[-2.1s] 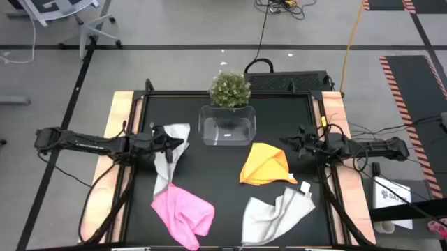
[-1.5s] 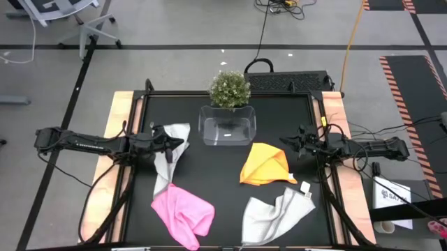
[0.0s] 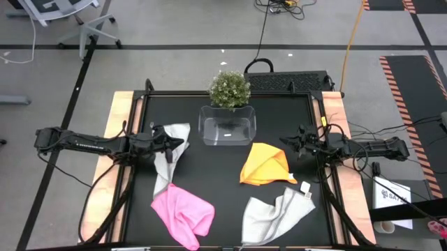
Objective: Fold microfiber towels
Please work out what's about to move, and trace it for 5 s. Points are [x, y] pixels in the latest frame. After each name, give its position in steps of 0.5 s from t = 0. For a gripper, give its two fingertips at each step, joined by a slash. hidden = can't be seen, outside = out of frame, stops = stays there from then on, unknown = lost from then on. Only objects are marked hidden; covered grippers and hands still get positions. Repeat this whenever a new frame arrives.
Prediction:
robot's left gripper: [184, 141]/[185, 142] [184, 141]/[185, 142] [185, 141]/[185, 141] [185, 134]/[185, 135] [182, 129]/[182, 130] [187, 128]/[187, 129] [187, 129]/[187, 130] [187, 129]/[187, 130] [187, 131]/[187, 132] [187, 131]/[187, 132] [198, 143]/[198, 143]
robot's right gripper: [279, 139]/[279, 139] [279, 139]/[279, 139] [279, 139]/[279, 139] [280, 135]/[280, 135] [286, 129]/[286, 129] [270, 140]/[270, 140] [284, 148]/[284, 148] [281, 154]/[283, 149] [279, 154]/[282, 147] [276, 149]/[277, 145] [263, 151]/[263, 151]

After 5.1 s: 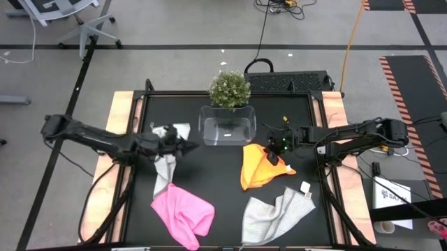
orange microfiber towel: [263, 166] [257, 164] [252, 154] [247, 143] [244, 154] [245, 178] [253, 167] [249, 165] [253, 155] stops
robot's left gripper: [201, 147]/[201, 148] [219, 158]/[219, 158] [219, 150]/[219, 150] [226, 151]/[226, 152] [224, 154]/[224, 155] [223, 154]/[223, 155] [225, 150]/[225, 150] [228, 148]/[228, 149] [228, 150]/[228, 151] [228, 154]/[228, 154] [239, 164]/[239, 165]
robot's right gripper: [263, 151]/[263, 151] [255, 146]/[255, 146] [244, 146]/[244, 146] [251, 119]/[251, 119] [254, 155]/[254, 155] [262, 147]/[262, 147] [258, 137]/[258, 137] [243, 137]/[243, 137] [278, 132]/[278, 132] [277, 134]/[277, 134] [271, 132]/[271, 132]

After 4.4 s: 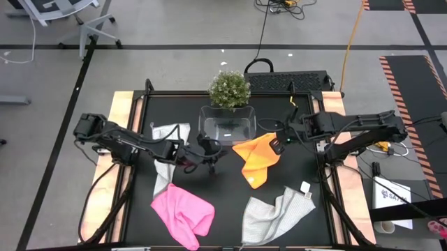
orange microfiber towel: [257, 157] [256, 157] [256, 156] [255, 156] [255, 156] [254, 155] [254, 155] [250, 147] [245, 146] [238, 150] [235, 151]
robot's left gripper: [228, 153]/[229, 154] [237, 163]/[237, 164] [244, 162]/[243, 163] [250, 164]/[249, 170] [250, 165]/[248, 172] [249, 166]/[248, 173] [250, 158]/[250, 162] [242, 141]/[242, 141] [218, 121]/[218, 121] [221, 129]/[221, 129] [221, 130]/[221, 130]
robot's right gripper: [278, 134]/[278, 134] [271, 132]/[271, 132] [271, 132]/[271, 132] [270, 132]/[270, 132] [269, 131]/[269, 131] [266, 131]/[266, 131] [266, 131]/[266, 131] [270, 133]/[270, 133] [270, 141]/[270, 141] [269, 159]/[269, 159] [265, 159]/[265, 159]

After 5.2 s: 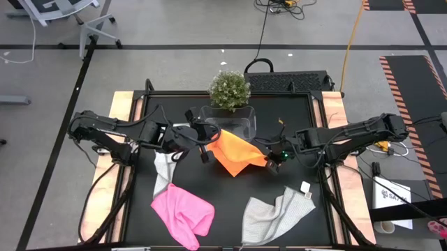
orange microfiber towel: [235, 151] [247, 150] [241, 145] [231, 154] [232, 154] stops
robot's left gripper: [221, 130]/[221, 130] [218, 133]/[218, 133] [219, 133]/[219, 133] [219, 134]/[219, 134] [223, 128]/[223, 128] [225, 129]/[225, 129] [226, 138]/[226, 138] [227, 141]/[227, 141] stops
robot's right gripper: [264, 159]/[264, 159] [272, 138]/[272, 138] [268, 140]/[269, 139] [265, 137]/[267, 131] [241, 152]/[242, 146] [234, 154]/[235, 149] [233, 146]/[234, 140] [225, 141]/[226, 135] [233, 151]/[233, 144] [230, 142]/[230, 136] [224, 147]/[224, 141]

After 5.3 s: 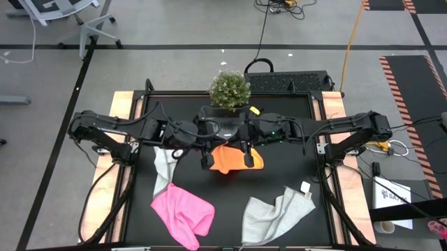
orange microfiber towel: [233, 158] [232, 156] [234, 153] [238, 148] [237, 144] [237, 141] [237, 142] [237, 143] [232, 142] [226, 140] [224, 141]
robot's left gripper: [227, 141]/[227, 141] [221, 122]/[221, 123] [219, 141]/[220, 143] [226, 134]/[227, 141] [229, 139]/[232, 151] [226, 124]/[232, 135] [218, 118]/[226, 127] [220, 116]/[228, 125] [224, 120]/[224, 121] [210, 110]/[210, 110] [209, 120]/[209, 120]
robot's right gripper: [224, 144]/[224, 143] [224, 144]/[224, 144] [232, 131]/[232, 131] [236, 122]/[236, 122] [239, 112]/[239, 112] [238, 110]/[238, 110] [238, 112]/[238, 112] [237, 114]/[237, 114] [237, 114]/[237, 114] [238, 122]/[238, 122] [238, 128]/[238, 128]

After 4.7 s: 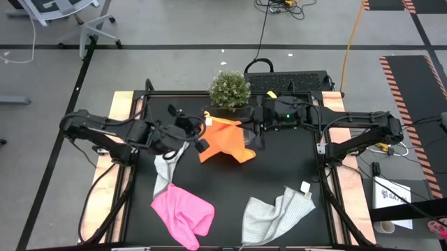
orange microfiber towel: [224, 139] [224, 141] [223, 142] [223, 142] [221, 142] [220, 142] [219, 144] [216, 142] stops
robot's right gripper: [238, 124]/[238, 124] [238, 130]/[238, 130] [238, 132]/[238, 132] [238, 133]/[238, 133] [239, 139]/[238, 138] [238, 139]/[238, 139] [248, 140]/[248, 139] [228, 156]/[228, 155] [221, 149]/[221, 146] [239, 164]/[239, 158] [229, 159]/[229, 153]

